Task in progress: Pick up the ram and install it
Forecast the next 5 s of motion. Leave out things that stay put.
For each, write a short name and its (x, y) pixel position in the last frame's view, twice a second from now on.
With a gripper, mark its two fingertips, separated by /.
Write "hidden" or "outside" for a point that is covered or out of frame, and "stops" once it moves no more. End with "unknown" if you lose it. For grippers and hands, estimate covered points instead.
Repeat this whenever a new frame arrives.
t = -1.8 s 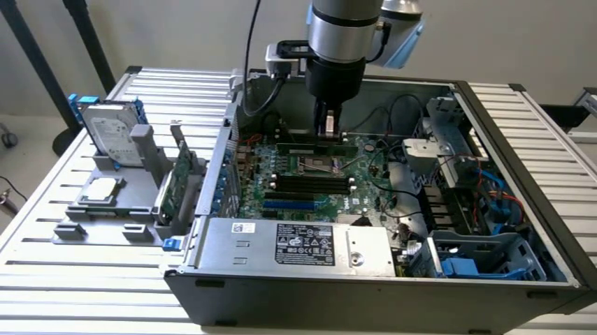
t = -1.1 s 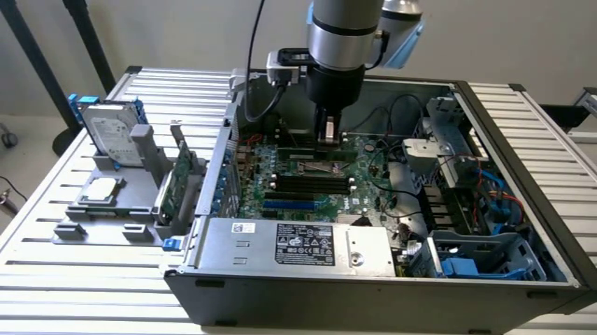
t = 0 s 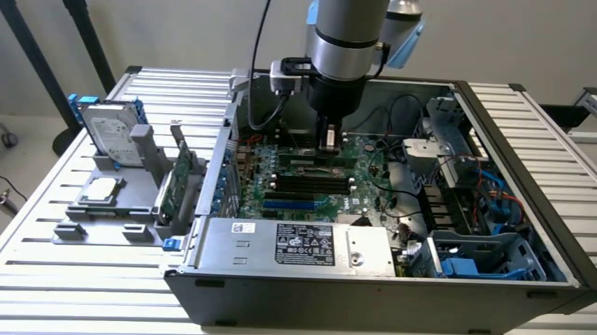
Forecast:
green RAM stick: (317, 162) (318, 168) (317, 173) (315, 178) stops
gripper: (320, 162)/(320, 164) (321, 167)/(321, 169) (321, 175)/(321, 176) (320, 179)/(320, 180) stops

